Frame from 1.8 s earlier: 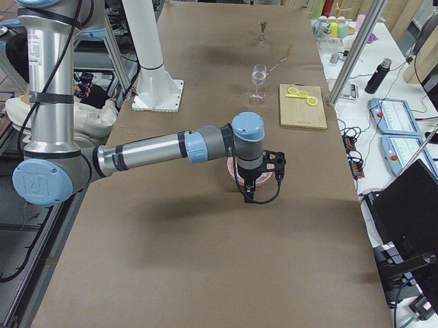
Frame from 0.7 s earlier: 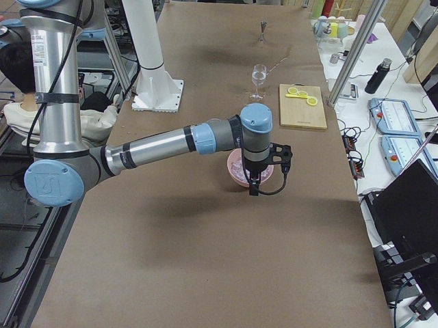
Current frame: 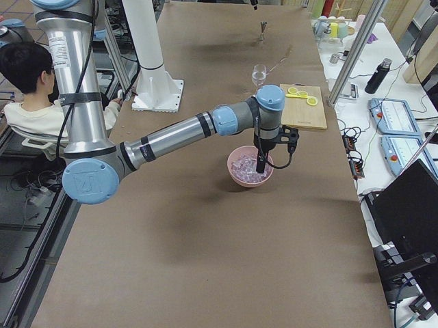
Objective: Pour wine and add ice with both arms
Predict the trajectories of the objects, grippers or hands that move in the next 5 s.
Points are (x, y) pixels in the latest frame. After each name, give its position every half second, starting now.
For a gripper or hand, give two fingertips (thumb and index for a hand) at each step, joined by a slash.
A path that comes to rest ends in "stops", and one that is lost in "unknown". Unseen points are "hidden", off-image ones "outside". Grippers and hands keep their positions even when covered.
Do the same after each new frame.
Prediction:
hand on the left: outside outside (66, 89)/(63, 84) (64, 85)/(64, 81) (62, 82)/(64, 80) (63, 84)/(63, 81) (66, 87)/(63, 83) (66, 87)/(63, 83) (64, 84)/(62, 79) (61, 81)/(62, 76) (60, 79)/(62, 75)
robot's left gripper: outside/(254, 5) (257, 9)/(257, 14) (257, 16)/(258, 22) (257, 20)/(258, 26) (259, 21)/(260, 27) (263, 19)/(264, 26) (263, 21)/(264, 28) (263, 25)/(264, 31) stops
robot's right gripper: (264, 153)/(260, 172) (262, 153)/(259, 171) (264, 153)/(261, 169) (266, 154)/(263, 170) (264, 156)/(262, 172) (260, 157)/(258, 173) (255, 161)/(253, 177) (254, 160)/(252, 175) (254, 162)/(252, 173) stops

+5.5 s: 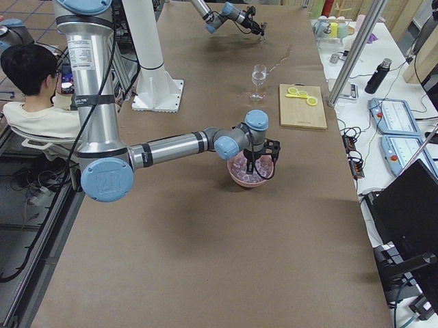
steel jigger: (263, 31) (263, 31) (263, 31) (264, 30) (265, 30) (268, 25) (271, 19) (275, 12) (276, 11) (277, 12) (277, 16)
clear ice cube: (250, 173) (250, 171) (250, 164) (252, 143) (253, 122) (255, 113) (257, 107) (259, 101) stops
hand on the right: outside outside outside outside outside outside outside (114, 100)/(116, 96) (110, 96)/(113, 91) (106, 90)/(109, 84) (105, 89)/(108, 82)
robot's left gripper: (262, 28)/(262, 31) (262, 28)/(263, 31) (263, 28)/(263, 30) (263, 28)/(263, 30) (264, 28)/(264, 30) (268, 24)/(268, 26) (272, 18)/(272, 20) (273, 8)/(273, 11) (278, 15)/(278, 18) stops
robot's right gripper: (251, 165)/(249, 174) (251, 166)/(250, 171) (251, 164)/(250, 169) (251, 149)/(250, 154) (255, 120)/(254, 124) (256, 99)/(254, 103) (259, 92)/(258, 96) (261, 96)/(260, 100) stops

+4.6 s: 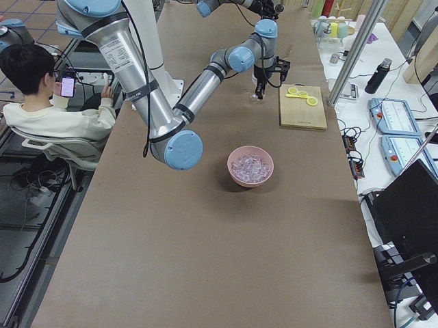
hand on the right: (105, 88)/(108, 82) (105, 89)/(108, 83) (109, 94)/(113, 89) (102, 94)/(105, 90) (81, 90)/(83, 83) (60, 86)/(61, 77) (76, 91)/(78, 84) (94, 96)/(96, 91) (112, 101)/(115, 98) (115, 103)/(118, 101) (115, 104)/(118, 102)
robot's left gripper: (277, 10)/(277, 14) (277, 15)/(276, 18) (270, 33)/(269, 36) (262, 45)/(261, 48) (263, 49)/(262, 52) (264, 45)/(263, 49) (266, 46)/(265, 49) (265, 48)/(264, 51) (264, 47)/(263, 50) stops

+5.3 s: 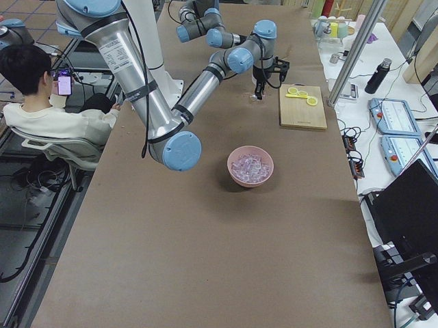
steel jigger: hidden hidden hidden (276, 30) (274, 30) (271, 31) (268, 31) (266, 30) (264, 29) stops
clear ice cube: (259, 99) (259, 99) (258, 96) (252, 85) (249, 77) (251, 72) (259, 71) (261, 68) (262, 66) stops
hand on the left: (58, 83)/(59, 79) (60, 84)/(59, 80) (61, 86)/(60, 82) (62, 87)/(60, 82) stops
robot's left gripper: (263, 43)/(262, 47) (264, 43)/(263, 47) (265, 38)/(264, 41) (274, 29)/(273, 33) (274, 25)/(274, 28) (270, 30)/(270, 32) (266, 29)/(265, 31) (264, 27)/(264, 29) (263, 27)/(263, 29) (261, 27)/(261, 28) (261, 24)/(261, 25)
robot's right gripper: (261, 95)/(259, 99) (261, 95)/(260, 99) (260, 93)/(259, 97) (255, 82)/(253, 86) (248, 72)/(247, 76) (254, 69)/(253, 73) (262, 69)/(261, 72) (271, 66)/(269, 70) (272, 59)/(271, 63) (265, 60)/(263, 64) (263, 61)/(262, 65)

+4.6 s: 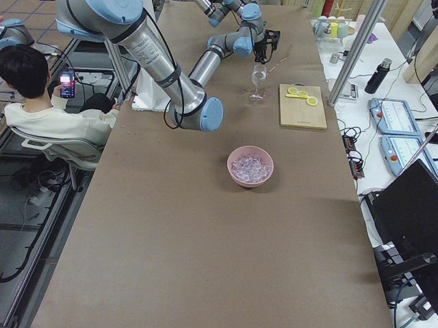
clear ice cube: (262, 63) (262, 64) (261, 65) (261, 66) (260, 70) (259, 74) (259, 77) stops
robot's left gripper: (261, 26)/(261, 28) (262, 23)/(261, 25) (261, 22)/(261, 24) (260, 22)/(260, 23) (260, 22)/(260, 23) (260, 22)/(259, 23) (259, 21)/(259, 24) (258, 19)/(257, 23) (252, 17)/(252, 21) (246, 14)/(245, 19) (242, 11)/(241, 15)
robot's right gripper: (264, 60)/(263, 64) (263, 61)/(262, 65) (263, 61)/(262, 65) (263, 63)/(262, 67) (263, 62)/(261, 66) (263, 62)/(261, 66) (263, 61)/(261, 66) (265, 64)/(264, 71) (272, 78)/(271, 87) (273, 98)/(272, 113) (268, 131)/(269, 148)

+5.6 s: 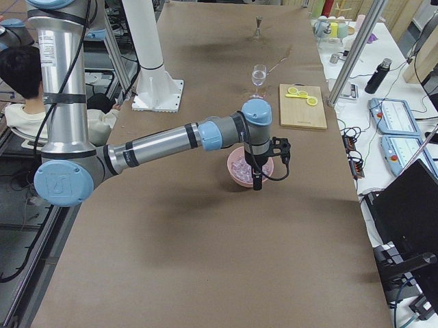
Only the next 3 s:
robot's right gripper: (256, 169)/(257, 188) (246, 197)/(246, 219) (239, 205)/(239, 227) (238, 204)/(237, 227) (239, 202)/(239, 224) (240, 198)/(240, 220) (240, 197)/(240, 219)

